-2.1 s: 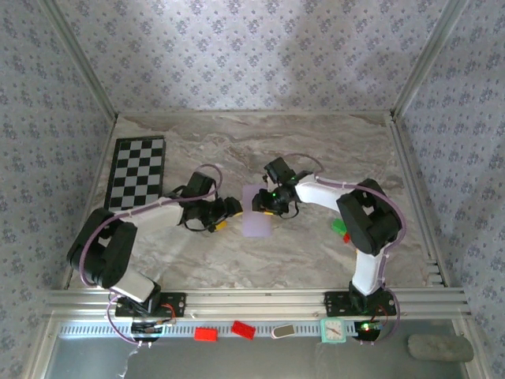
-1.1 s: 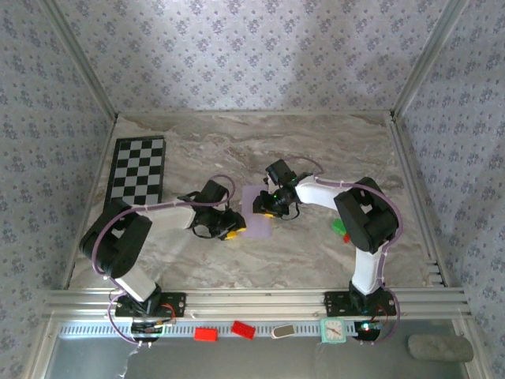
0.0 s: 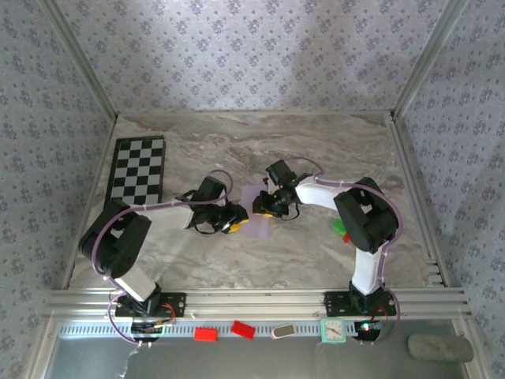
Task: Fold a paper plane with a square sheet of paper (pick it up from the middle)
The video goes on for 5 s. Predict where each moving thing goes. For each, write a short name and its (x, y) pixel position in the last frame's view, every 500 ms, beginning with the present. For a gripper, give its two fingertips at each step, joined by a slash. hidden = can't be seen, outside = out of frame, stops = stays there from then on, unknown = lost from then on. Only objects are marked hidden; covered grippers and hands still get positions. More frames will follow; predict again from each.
lilac paper sheet: (255, 212) (255, 212) (254, 211) (252, 208) (241, 205) (233, 202) (233, 202) (232, 204) (230, 212) (231, 218) (236, 218)
robot's left gripper: (241, 226)/(248, 220) (243, 222)/(248, 217) (243, 219)/(245, 217) (241, 215)/(241, 215) (228, 210)/(228, 210) (226, 211)/(226, 211) (226, 211)/(226, 211) (226, 212)/(227, 210) (211, 207)/(215, 199) (222, 208)/(227, 203) (227, 210)/(229, 209)
robot's right gripper: (255, 212)/(263, 214) (256, 213)/(263, 214) (255, 213)/(263, 214) (252, 201)/(272, 199) (242, 212)/(260, 196) (236, 230)/(244, 215) (232, 225)/(238, 213) (232, 223)/(233, 221) (234, 234)/(235, 234) (235, 236)/(235, 235) (236, 227)/(237, 226)

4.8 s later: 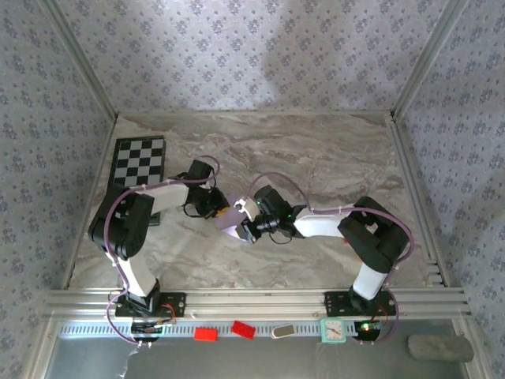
robot's left gripper: (225, 211)/(227, 209) (228, 209)/(230, 208) (229, 209)/(231, 208) (231, 209)/(232, 208) (231, 208)/(233, 207) (227, 204)/(229, 202) (219, 204)/(223, 201) (223, 206)/(225, 204) (224, 206)/(226, 204) (224, 205)/(226, 204) (218, 198)/(221, 196)
robot's right gripper: (236, 231)/(236, 231) (240, 223)/(240, 223) (243, 224)/(243, 224) stops

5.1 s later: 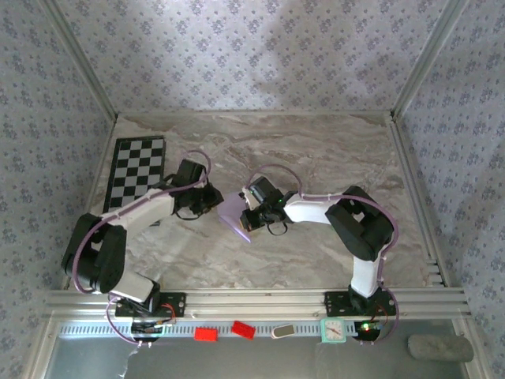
robot's left gripper: (218, 203)/(221, 201) (234, 216)/(235, 214) (231, 223)/(232, 221) (230, 224)/(231, 222) stops
robot's right gripper: (244, 223)/(244, 223) (244, 223)/(244, 223) (244, 222)/(244, 222) (244, 222)/(244, 222) (243, 222)/(245, 221) (245, 213)/(251, 212) (242, 233)/(244, 232) (240, 235)/(242, 234) (241, 235)/(243, 234) stops

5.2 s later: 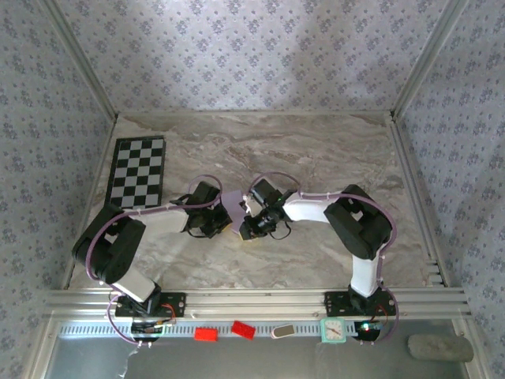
robot's left gripper: (228, 225)/(229, 224) (228, 225)/(229, 224) (228, 225)/(229, 224) (228, 223)/(231, 221) (236, 223)/(237, 222) (233, 226)/(234, 225) (233, 226)/(234, 226) (227, 225)/(230, 224) (214, 221)/(217, 219) (199, 206)/(208, 201) (207, 219)/(217, 209)
robot's right gripper: (243, 238)/(246, 237) (252, 243)/(255, 242) (242, 236)/(244, 236) (243, 236)/(245, 236) (243, 236)/(245, 236) (241, 235)/(243, 235) (243, 235)/(245, 235) (245, 234)/(246, 234) (245, 234)/(246, 234) (240, 222)/(243, 222) (238, 219)/(242, 219)

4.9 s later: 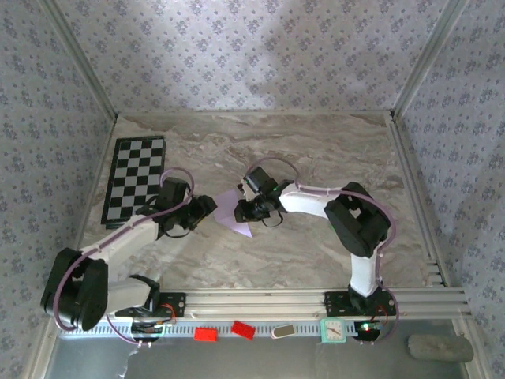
robot's left gripper: (205, 217)/(215, 207) (215, 223)/(222, 215) (217, 221)/(224, 213) (217, 220)/(223, 213) (217, 221)/(222, 214) (219, 220)/(223, 216) (223, 219)/(226, 215) stops
robot's right gripper: (237, 218)/(241, 218) (240, 219)/(244, 218) (240, 219)/(244, 218) (240, 219)/(244, 218) (240, 219)/(244, 219) (240, 219)/(244, 219) (240, 218)/(244, 218) (241, 212)/(251, 210) (240, 222)/(251, 213) (235, 229)/(243, 219) (238, 224)/(244, 217)

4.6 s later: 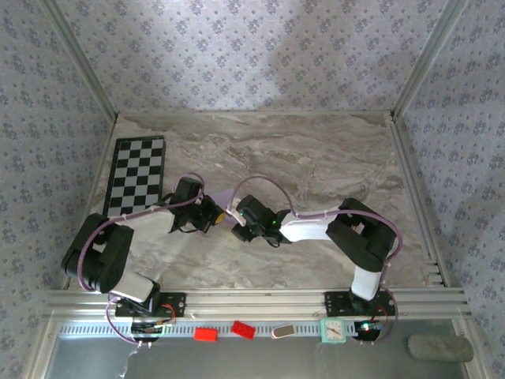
robot's left gripper: (223, 215)/(223, 215) (223, 216)/(223, 216) (219, 215)/(221, 213) (205, 207)/(208, 201) (213, 220)/(216, 215) (217, 222)/(222, 216) (218, 223)/(224, 215) stops

